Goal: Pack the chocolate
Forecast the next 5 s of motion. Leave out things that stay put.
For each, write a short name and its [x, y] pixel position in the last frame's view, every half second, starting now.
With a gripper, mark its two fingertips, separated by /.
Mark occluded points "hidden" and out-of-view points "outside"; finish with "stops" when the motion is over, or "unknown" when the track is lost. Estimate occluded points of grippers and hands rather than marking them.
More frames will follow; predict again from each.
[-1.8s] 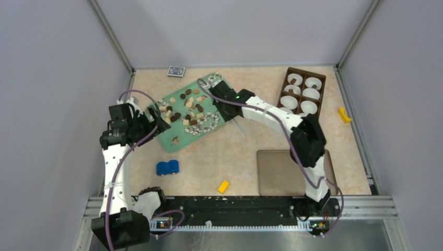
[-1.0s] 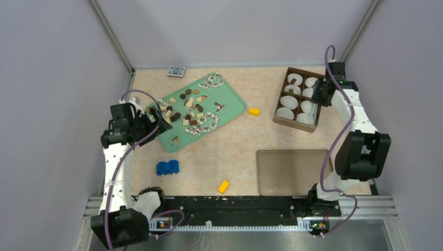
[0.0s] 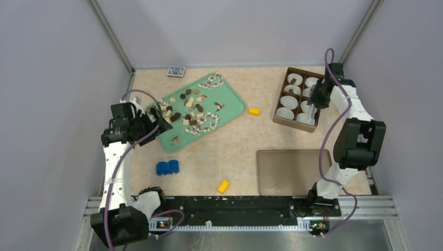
metal tongs: [314, 103] [314, 103] [314, 102] [281, 103] [234, 125] [225, 126] [216, 127] [213, 128] [221, 129] [232, 123] [267, 109]
white chocolate piece: [199, 115] [199, 115] [199, 115] [199, 115] [199, 115] hidden hidden hidden hidden [216, 106] [257, 87]
robot's right gripper: [310, 104]/[314, 106] [309, 104]/[314, 107] [310, 103]/[315, 106] [266, 96]/[270, 96] [228, 138]/[233, 135] [219, 134]/[225, 130] [211, 131]/[217, 126] [211, 130]/[216, 126] [219, 130]/[224, 126] [228, 124]/[233, 121] [271, 108]/[278, 107]

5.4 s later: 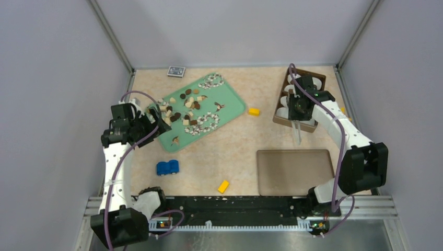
metal tongs: [294, 118] [294, 118] [294, 118] [293, 118] [293, 117] [293, 115] [295, 109] [267, 113] [228, 128] [215, 136] [212, 135]
white chocolate piece: [291, 94] [291, 96] [291, 97] [291, 98] hidden hidden hidden [289, 105] stops
robot's right gripper: [291, 119]/[298, 119] [291, 119]/[298, 120] [290, 118]/[297, 119] [290, 119]/[296, 119] [289, 119]/[297, 119] [289, 118]/[297, 119] [292, 111]/[300, 112] [265, 108]/[273, 107] [217, 138]/[223, 133] [213, 141]/[219, 134] [209, 137]/[214, 131]

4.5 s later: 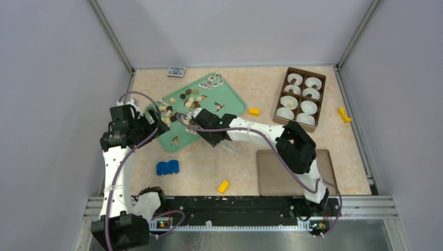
metal tongs: [215, 137] [212, 135] [217, 132] [240, 117] [280, 115] [293, 126] [294, 129] [294, 128] [297, 118] [251, 120] [223, 126]
brown chocolate piece: [193, 123] [193, 123] [197, 118] [226, 97] [273, 92] [288, 104] [289, 108] [287, 113] [285, 115] hidden [285, 115]
robot's right gripper: [213, 141]/[218, 134] [209, 137]/[214, 131] [212, 138]/[215, 135] [224, 123]/[228, 120] [284, 113]/[289, 113] [290, 127]/[295, 128] [291, 129]/[296, 130] [290, 129]/[297, 130] [292, 115]/[297, 116] [246, 119]/[249, 119] [218, 127]/[223, 125]

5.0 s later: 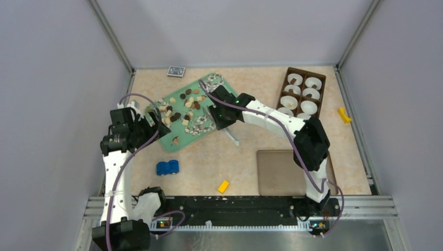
metal tongs: [221, 126] [215, 127] [210, 122] [239, 121] [278, 121] [313, 121] [311, 123] [310, 123] [309, 121] [310, 120] [308, 114]
brown oval chocolate: [197, 106] [197, 106] hidden hidden hidden [314, 100] [312, 104] [311, 105] [309, 106] [308, 107] [307, 111]
robot's right gripper: [218, 127]/[223, 125] [212, 129]/[218, 126] [205, 123]/[211, 120] [211, 126]/[216, 124] [263, 111]/[269, 110] [311, 120]/[316, 122] [308, 123]/[313, 126] [307, 123]/[312, 126] [306, 122]/[311, 125] [305, 122]/[311, 125] [309, 109]/[314, 111]

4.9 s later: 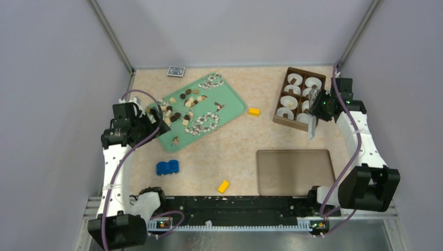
metal tongs: [313, 114] [275, 113] [222, 134] [210, 131] [208, 131] [224, 127] [294, 113] [301, 124] [308, 133] [308, 133] [311, 125]
white chocolate piece: [191, 114] [191, 114] [191, 114] [191, 114] [192, 114] [209, 109] [294, 89] [301, 102] [307, 114] [307, 120] [307, 121]
robot's right gripper: [309, 112]/[314, 115] [273, 110]/[279, 110] [216, 137]/[221, 135] [207, 132]/[212, 130] [205, 133]/[209, 131] [213, 131]/[217, 129] [299, 114]/[304, 115] [305, 131]/[309, 133] [305, 133]/[309, 135] [304, 132]/[310, 135] [309, 126]/[312, 128]

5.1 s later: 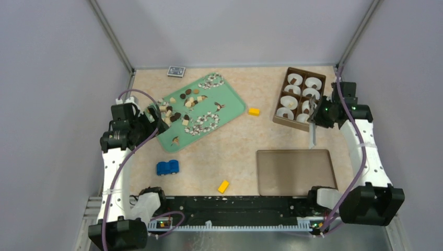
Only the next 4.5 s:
metal tongs: [312, 123] [269, 121] [249, 135] [243, 141] stops
brown box lid: [296, 173] [296, 173] [296, 173] [296, 173] [295, 172] [293, 170] [288, 164] [271, 153] [264, 151] [264, 153]
robot's left gripper: [150, 137]/[168, 127] [150, 137]/[168, 126] [150, 137]/[168, 127] [150, 137]/[168, 127] [153, 135]/[170, 125] [160, 133]/[176, 124] [177, 130]/[194, 124] [214, 129]/[228, 124] [231, 141]/[243, 135] [238, 144]/[244, 141]
robot's right gripper: [308, 120]/[311, 122] [257, 124]/[260, 123] [245, 135]/[248, 136] [236, 140]/[249, 142] [256, 141]/[269, 142] [257, 170]/[261, 170] [251, 160]/[251, 160] [241, 148]/[241, 148] [240, 152]/[240, 152] [241, 156]/[241, 156]

